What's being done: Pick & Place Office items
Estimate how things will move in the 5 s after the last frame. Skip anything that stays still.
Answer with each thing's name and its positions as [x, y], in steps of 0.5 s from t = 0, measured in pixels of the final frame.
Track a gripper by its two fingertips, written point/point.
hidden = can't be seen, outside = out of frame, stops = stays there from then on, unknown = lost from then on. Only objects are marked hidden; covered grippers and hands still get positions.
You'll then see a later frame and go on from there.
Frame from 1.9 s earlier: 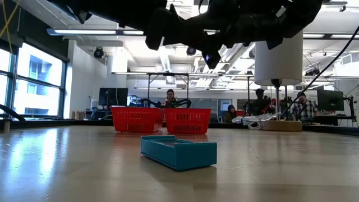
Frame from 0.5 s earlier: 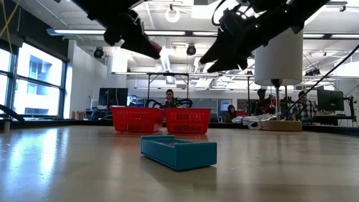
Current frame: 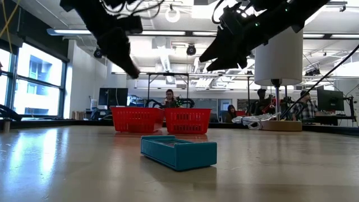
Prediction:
small dark red item: [134, 71] [127, 91] [131, 105] hidden hidden hidden hidden hidden hidden hidden hidden
robot's left gripper: [137, 76]/[137, 76] [123, 97]/[124, 97] [131, 113]/[131, 113] [131, 115]/[133, 115] [131, 115]/[133, 115] [130, 114]/[133, 115] [139, 93]/[141, 93] [133, 81]/[131, 77] [137, 68]/[121, 63] [157, 103]/[138, 101] [165, 110]/[124, 111]
robot's right gripper: [199, 61]/[206, 70] [199, 63]/[206, 71] [200, 65]/[207, 72] [201, 67]/[208, 74] [202, 66]/[208, 73] [202, 64]/[208, 72] [202, 62]/[208, 71] [215, 60]/[218, 70] [218, 60]/[221, 71] [228, 38]/[227, 56] [230, 40]/[229, 56]

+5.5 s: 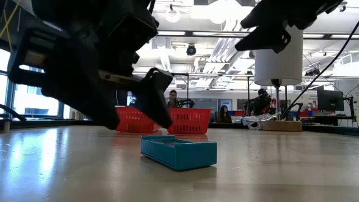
teal rectangular box: [178, 152] [178, 152] [178, 152] [178, 152] [180, 152] [187, 151] [195, 150] [189, 80] [185, 74] [191, 62] [192, 62]
robot's left gripper: [166, 123]/[116, 122] [168, 149]/[114, 152] [174, 148]/[132, 153] [178, 143]/[137, 158] [192, 150]/[150, 166] [198, 158]/[163, 171] [197, 155]/[185, 161] [193, 79]/[194, 88] [186, 68]/[189, 77] [189, 58]/[193, 65] [189, 58]/[194, 66]
robot's right gripper: [240, 28]/[236, 49] [238, 23]/[234, 46] [237, 28]/[233, 50] [236, 27]/[232, 49] [236, 26]/[232, 49] [236, 27]/[232, 49] [237, 25]/[233, 50] [229, 37]/[237, 67] [199, 41]/[205, 73] [190, 46]/[199, 76] [194, 58]/[196, 67]

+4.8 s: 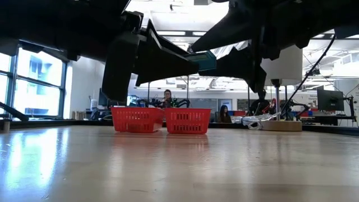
teal rectangular box: [192, 62] [191, 61] [195, 60] [197, 60] [198, 58] [199, 58] [199, 59] [199, 52] [198, 34] [197, 16] [197, 12]
robot's left gripper: [190, 58]/[194, 66] [189, 58]/[194, 67] [185, 46]/[189, 38] [168, 62]/[170, 39] [169, 81]/[172, 61] [176, 70]/[174, 54] [181, 58]/[180, 47] [180, 55]/[179, 50] [161, 16]/[158, 5] [174, 16]/[173, 6] [175, 15]/[174, 4]
robot's right gripper: [192, 51]/[197, 72] [195, 60]/[196, 65] [196, 60]/[197, 65] [203, 57]/[203, 62] [203, 56]/[203, 61] [203, 56]/[203, 60] [202, 56]/[203, 60] [203, 57]/[203, 62] outside/[216, 23] outside outside

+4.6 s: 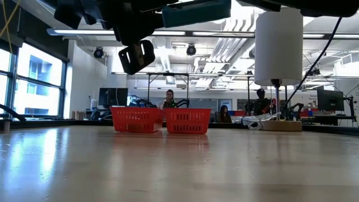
teal rectangular box: [197, 12] [197, 12] [199, 10] [200, 7] [206, 6] [209, 9] [209, 12] [208, 15] [207, 18] [206, 26] [207, 43]
robot's left gripper: [174, 16]/[173, 5] [175, 15]/[174, 4] [176, 14]/[175, 2] [176, 14]/[174, 2] [184, 11]/outside [186, 15]/[186, 4] [188, 18]/[188, 7] [188, 23]/[188, 9] [188, 24]/[187, 10] [196, 20]/outside [184, 79]/[186, 63]
robot's right gripper: outside outside outside outside outside/[202, 10] [216, 1]/[201, 7] [209, 8]/[202, 10] [202, 19]/[197, 18] [203, 18]/[198, 17] [206, 24]/[201, 23] [215, 30]/[214, 35]

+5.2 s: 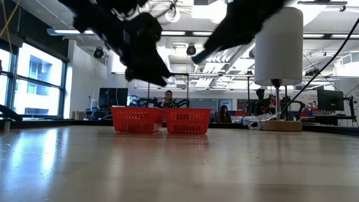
teal rectangular box: [208, 50] [199, 72] [193, 95] [189, 111] [186, 122] stops
robot's left gripper: [166, 84]/[169, 76] [136, 84]/[140, 81] [134, 81]/[138, 78] [133, 80]/[137, 77] [132, 80]/[136, 77] [123, 61]/[120, 57] [96, 44]/[80, 35] [61, 34]/[35, 12] [24, 69]/outside [13, 93]/outside outside
robot's right gripper: [205, 49]/[207, 53] [190, 62]/[194, 66] [187, 93]/[192, 95] [185, 111]/[191, 113] [176, 107]/[183, 110] [176, 79]/[183, 80] [176, 53]/[182, 56] [178, 41]/[185, 48] stops

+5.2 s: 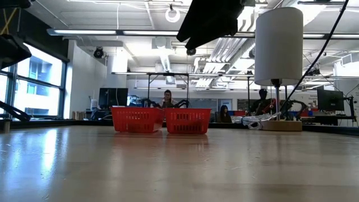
red USB wall charger: hidden hidden hidden hidden [73, 61] [87, 58] [92, 56] [100, 56] [109, 56] [112, 52] [113, 44]
robot's left gripper: outside outside outside outside [80, 73]/[73, 76] [107, 57]/[104, 62] [109, 56]/[107, 61] [120, 59]/[120, 63] [125, 52]/[126, 57] [128, 53]/[130, 60] [121, 46]/[119, 48]
robot's right gripper: [179, 41]/[187, 49] [179, 41]/[187, 49] [179, 41]/[187, 49] [178, 35]/[185, 48] [135, 42]/[150, 63] [107, 54]/[126, 77] [92, 26]/[110, 56] [96, 36]/[114, 62] [96, 37]/[113, 61] [102, 46]/[114, 62] [109, 56]/[121, 69]

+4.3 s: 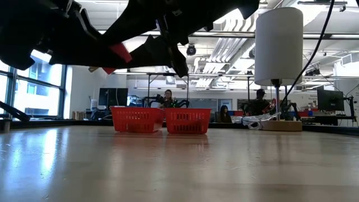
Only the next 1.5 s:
red USB wall charger: [112, 55] [112, 47] [113, 39] [114, 31]
robot's left gripper: [128, 53]/[129, 58] [126, 55]/[126, 59] [119, 38]/[115, 35] [110, 14]/outside
robot's right gripper: [100, 42]/[112, 60] [106, 53]/[118, 67] [110, 56]/[121, 69] [114, 50]/[123, 60]

